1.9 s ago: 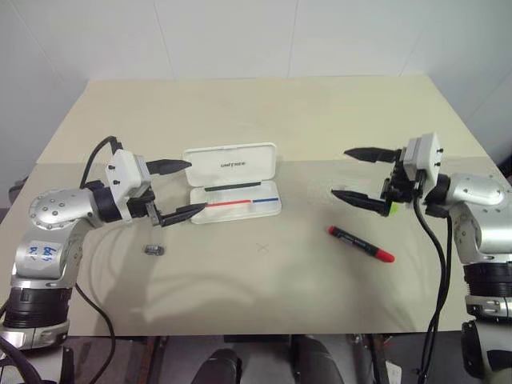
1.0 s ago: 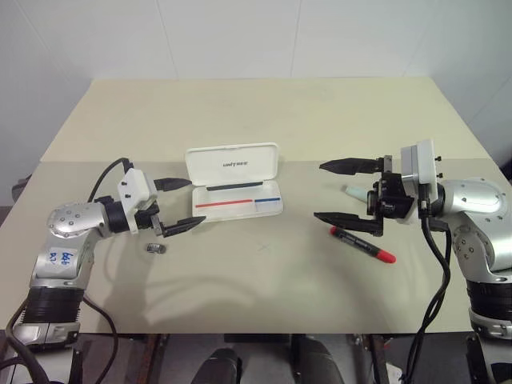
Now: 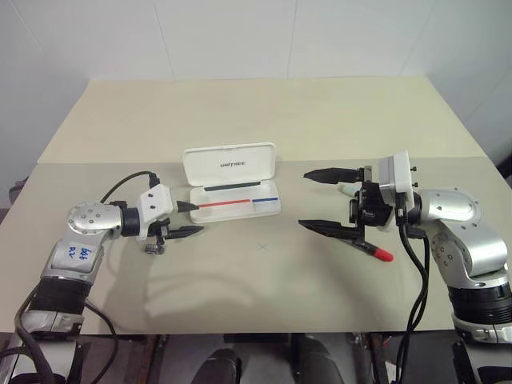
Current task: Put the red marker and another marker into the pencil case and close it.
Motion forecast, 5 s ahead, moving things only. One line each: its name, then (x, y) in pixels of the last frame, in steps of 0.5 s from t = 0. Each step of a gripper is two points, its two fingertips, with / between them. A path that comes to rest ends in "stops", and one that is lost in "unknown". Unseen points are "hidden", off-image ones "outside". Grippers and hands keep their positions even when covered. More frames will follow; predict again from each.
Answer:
white pencil case: (233, 183) (231, 184) (229, 185) (239, 189) (252, 200) (259, 215) (259, 223) stops
left gripper: (199, 207)/(204, 227) (201, 211)/(205, 225) (202, 215)/(205, 222) (211, 223)/(213, 227) (220, 235)/(221, 239) (225, 250)/(226, 255) (225, 255)/(225, 263) (227, 244)/(225, 270) (229, 235)/(224, 275) (222, 227)/(223, 268) (216, 221)/(222, 264)
right gripper: (303, 176)/(298, 222) (303, 172)/(297, 218) (303, 169)/(295, 214) (304, 171)/(297, 216) (314, 184)/(309, 227) (332, 197)/(329, 237) (329, 193)/(325, 234) (324, 192)/(320, 233) (318, 191)/(314, 232) (332, 198)/(326, 235) (344, 209)/(337, 242)

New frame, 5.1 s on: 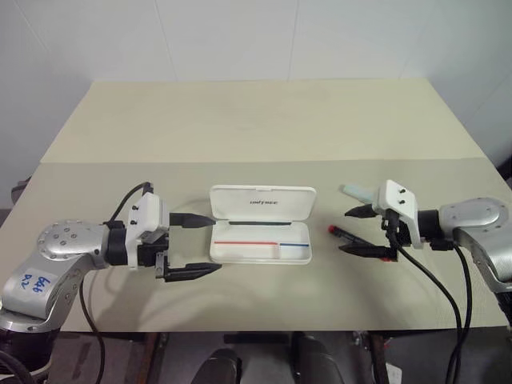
red and black marker: (361, 243) (361, 242) (361, 239) (353, 240) (325, 238) (281, 236) (264, 235) (258, 234) (256, 233) (256, 228) (256, 228)
small gray eraser: hidden hidden hidden hidden (153, 250) (152, 251) (148, 253) (145, 255) stops
left gripper: (216, 222)/(222, 266) (216, 223)/(223, 267) (214, 222)/(221, 267) (213, 222)/(219, 266) (204, 228)/(211, 272) (195, 227)/(200, 271) (193, 225)/(200, 268) (194, 222)/(202, 265) (195, 221)/(203, 264) stops
right gripper: (344, 214)/(338, 247) (352, 225)/(345, 250) (351, 228)/(347, 241) (344, 231)/(340, 241) (316, 228)/(312, 241) (273, 227)/(269, 240) (257, 225)/(253, 239) (249, 226)/(247, 239) (245, 225)/(244, 241) (242, 222)/(243, 245) (264, 219)/(266, 241)

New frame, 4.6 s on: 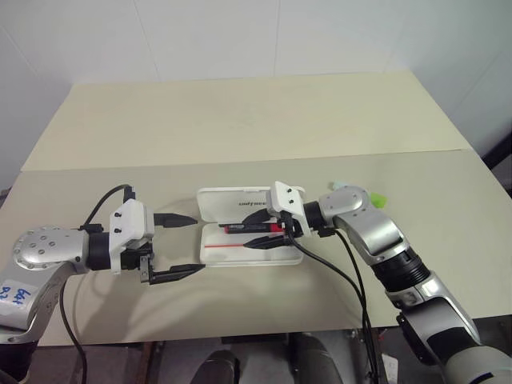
pale highlighter with green cap: (359, 194) (359, 194) (359, 194) (359, 194) (359, 194) (359, 193) (357, 192) (351, 196) (357, 204) (339, 216) (300, 228)
left gripper: (198, 222)/(206, 265) (199, 222)/(206, 265) (200, 222)/(207, 265) (206, 220)/(215, 263) (220, 216)/(231, 260) (232, 212)/(246, 256) (237, 208)/(252, 250) (236, 209)/(251, 251) (225, 211)/(238, 253) (211, 216)/(221, 258) (198, 221)/(206, 264)
right gripper: (242, 222)/(243, 245) (269, 218)/(272, 240) (297, 214)/(301, 236) (324, 193)/(322, 219) (338, 187)/(333, 213) (351, 182)/(342, 208) (360, 182)/(349, 206) (352, 189)/(346, 204) (358, 196)/(354, 209) (339, 207)/(336, 221) (299, 220)/(297, 235)

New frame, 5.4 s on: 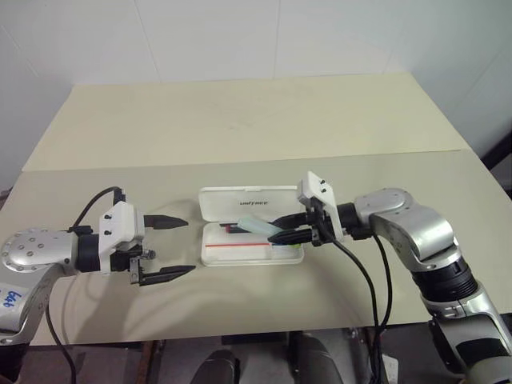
pale highlighter with green cap: (270, 232) (249, 242) (230, 244) (232, 249) (234, 253) stops
left gripper: (189, 224)/(196, 266) (192, 221)/(198, 265) (192, 222)/(198, 266) (190, 223)/(197, 266) (190, 223)/(197, 266) (191, 221)/(198, 265) (193, 221)/(200, 265) (171, 226)/(180, 268) (131, 233)/(146, 274) (115, 233)/(127, 274) (121, 235)/(130, 273)
right gripper: (270, 224)/(267, 239) (250, 232)/(246, 249) (234, 235)/(230, 252) (234, 240)/(232, 259) (236, 245)/(237, 266) (243, 239)/(247, 271) (261, 227)/(267, 263) (281, 208)/(286, 238) (298, 181)/(298, 202) (291, 182)/(293, 219) (290, 186)/(290, 226)

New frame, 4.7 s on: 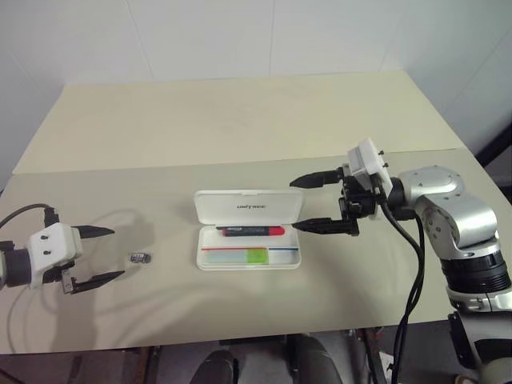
small gray eraser: (140, 258) (139, 259) (138, 260) (138, 260) (153, 255) (191, 246) (223, 245) (248, 245) (265, 245) (279, 245) (290, 248)
left gripper: (115, 232)/(126, 271) (125, 236)/(132, 274) (135, 241)/(139, 278) (136, 255)/(138, 268) (150, 252)/(152, 261) (188, 243)/(189, 253) (220, 241)/(221, 251) (245, 241)/(247, 251) (261, 241)/(263, 251) (275, 242)/(277, 251) (286, 243)/(288, 253)
right gripper: (290, 185)/(291, 225) (290, 186)/(290, 226) (290, 187)/(288, 228) (289, 186)/(287, 227) (289, 188)/(287, 228) (304, 184)/(300, 225) (311, 184)/(305, 225) (312, 185)/(306, 226) (310, 185)/(304, 226) (315, 188)/(309, 228) (324, 193)/(317, 232)

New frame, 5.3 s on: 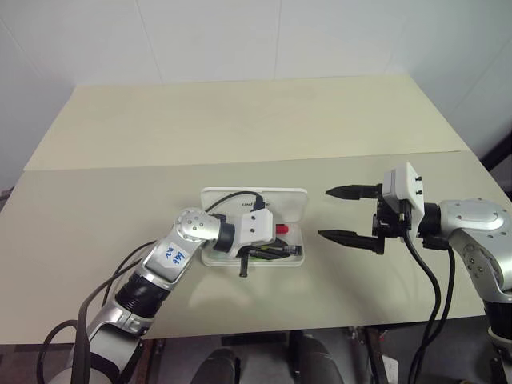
white pencil case: (252, 227) (252, 227) (252, 227) (252, 227) (252, 227) (252, 227) (252, 227) (252, 227) (252, 227) (251, 238) (251, 244)
left gripper: (289, 246)/(290, 255) (286, 230)/(290, 269) (256, 226)/(258, 270) (211, 213)/(215, 255) (175, 196)/(187, 236) (167, 196)/(178, 227) (182, 202)/(182, 206) (194, 189)/(194, 192) (206, 190)/(207, 194) (217, 214)/(218, 218) (222, 231)/(222, 235)
right gripper: (326, 193)/(318, 232) (324, 190)/(316, 229) (318, 190)/(310, 230) (319, 185)/(313, 223) (324, 181)/(317, 219) (321, 174)/(314, 216) (316, 175)/(310, 218) (315, 178)/(308, 219) (314, 178)/(306, 218) (312, 177)/(304, 217) (310, 175)/(302, 215)

